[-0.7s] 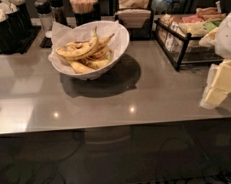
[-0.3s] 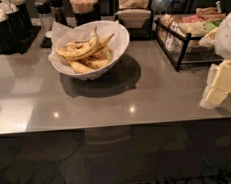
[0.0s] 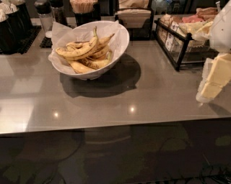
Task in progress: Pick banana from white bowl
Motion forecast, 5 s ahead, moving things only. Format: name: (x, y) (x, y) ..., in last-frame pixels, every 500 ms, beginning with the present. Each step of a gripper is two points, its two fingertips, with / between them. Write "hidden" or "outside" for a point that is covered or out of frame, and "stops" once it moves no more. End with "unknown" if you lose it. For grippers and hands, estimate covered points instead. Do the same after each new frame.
robot gripper: (201, 100)/(193, 37) (185, 85)/(171, 28) (169, 71)/(151, 19) (161, 65)/(143, 15) (152, 64)/(136, 16) (141, 65)/(125, 20) (125, 61)/(107, 20) (114, 56)/(95, 16) (110, 55)/(93, 15) (104, 57)/(88, 18) (96, 60)/(79, 25)

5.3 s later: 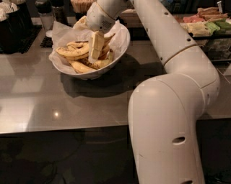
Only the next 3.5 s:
spotted yellow banana: (81, 49) (80, 50) (81, 50) (83, 49) (88, 49) (94, 48) (100, 50) (105, 52)
robot gripper: (92, 62)/(74, 28) (85, 59)/(75, 41) (83, 58)/(77, 46) (85, 57)/(81, 46) (91, 57)/(88, 45) (98, 56)/(94, 44) (104, 59)/(100, 46) (108, 63)/(105, 48)

